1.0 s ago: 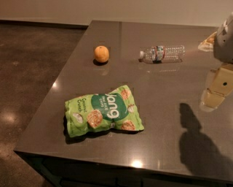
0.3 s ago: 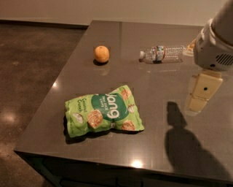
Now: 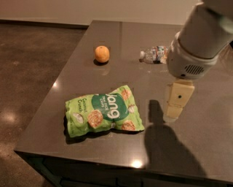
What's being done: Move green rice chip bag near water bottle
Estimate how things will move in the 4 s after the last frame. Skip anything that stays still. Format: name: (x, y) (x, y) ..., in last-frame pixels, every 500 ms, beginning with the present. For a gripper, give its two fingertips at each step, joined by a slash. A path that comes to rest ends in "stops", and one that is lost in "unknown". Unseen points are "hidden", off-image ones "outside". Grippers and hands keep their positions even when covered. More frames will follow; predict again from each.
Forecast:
green rice chip bag: (104, 112) (104, 112) (104, 112) (102, 114) (101, 111) (120, 93) (139, 74) (152, 65) (162, 61)
robot gripper: (162, 60)/(169, 119) (136, 74)/(143, 131) (117, 87)/(122, 141) (111, 103)/(112, 132) (110, 110)/(109, 123) (127, 92)/(126, 102) (146, 73)/(144, 83) (158, 63)/(156, 73) (166, 59)/(164, 68)

